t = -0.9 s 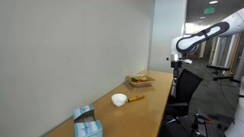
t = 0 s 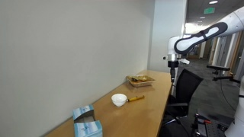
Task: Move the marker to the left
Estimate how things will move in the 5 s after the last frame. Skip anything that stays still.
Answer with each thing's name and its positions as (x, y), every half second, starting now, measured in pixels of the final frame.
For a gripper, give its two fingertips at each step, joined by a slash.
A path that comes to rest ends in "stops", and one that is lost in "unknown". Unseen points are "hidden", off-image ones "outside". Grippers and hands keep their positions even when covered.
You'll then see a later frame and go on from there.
yellow marker: (136, 99) (136, 99) (136, 99) (136, 99) (136, 99) (136, 99) (135, 99) (137, 97) (140, 100) (139, 106) (137, 110)
gripper: (172, 79)/(172, 82) (156, 80)/(159, 85) (146, 84)/(150, 88) (142, 90)/(147, 95) (140, 93)/(145, 97) (141, 97)/(144, 99) (142, 97)/(143, 98) (144, 96)/(144, 96) (147, 97)/(148, 98) (145, 103)/(146, 104) (144, 107)/(145, 108)

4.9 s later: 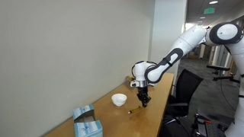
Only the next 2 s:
yellow marker: (137, 109) (139, 111) (141, 112) stops
gripper: (144, 106)/(145, 107) (144, 108)/(145, 109) (144, 108)/(146, 108) (143, 106)/(150, 108) (143, 93)/(152, 97)

